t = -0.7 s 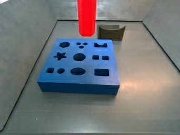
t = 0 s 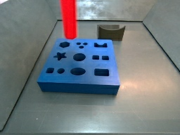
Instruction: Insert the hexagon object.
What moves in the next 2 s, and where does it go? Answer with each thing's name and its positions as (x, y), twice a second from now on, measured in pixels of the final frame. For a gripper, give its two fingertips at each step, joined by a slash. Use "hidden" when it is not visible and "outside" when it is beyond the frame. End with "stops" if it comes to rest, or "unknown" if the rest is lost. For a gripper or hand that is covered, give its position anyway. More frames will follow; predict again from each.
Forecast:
red hexagonal peg: (69, 11) (60, 19) (59, 23) (60, 24) (62, 30)
gripper: outside (61, 10)/(50, 7) (64, 12)/(54, 10) (63, 14)/(54, 11) (64, 20)/(57, 17)

